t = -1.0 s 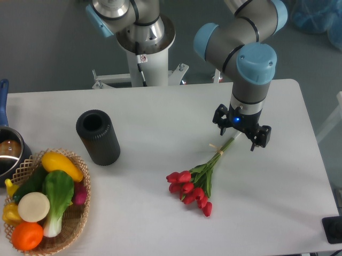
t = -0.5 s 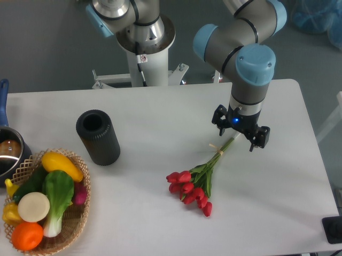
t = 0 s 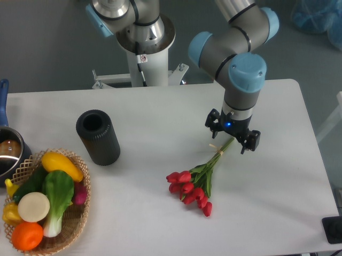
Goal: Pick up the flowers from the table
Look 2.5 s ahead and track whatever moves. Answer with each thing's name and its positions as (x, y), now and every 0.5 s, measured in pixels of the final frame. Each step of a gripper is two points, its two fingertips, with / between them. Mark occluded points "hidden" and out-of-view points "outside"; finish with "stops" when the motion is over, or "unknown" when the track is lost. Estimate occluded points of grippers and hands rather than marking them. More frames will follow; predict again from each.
gripper: (241, 150)/(215, 136) (235, 155)/(210, 141) (223, 163)/(200, 148) (216, 173)/(192, 159) (209, 179)/(199, 173) (207, 175)/(207, 175)

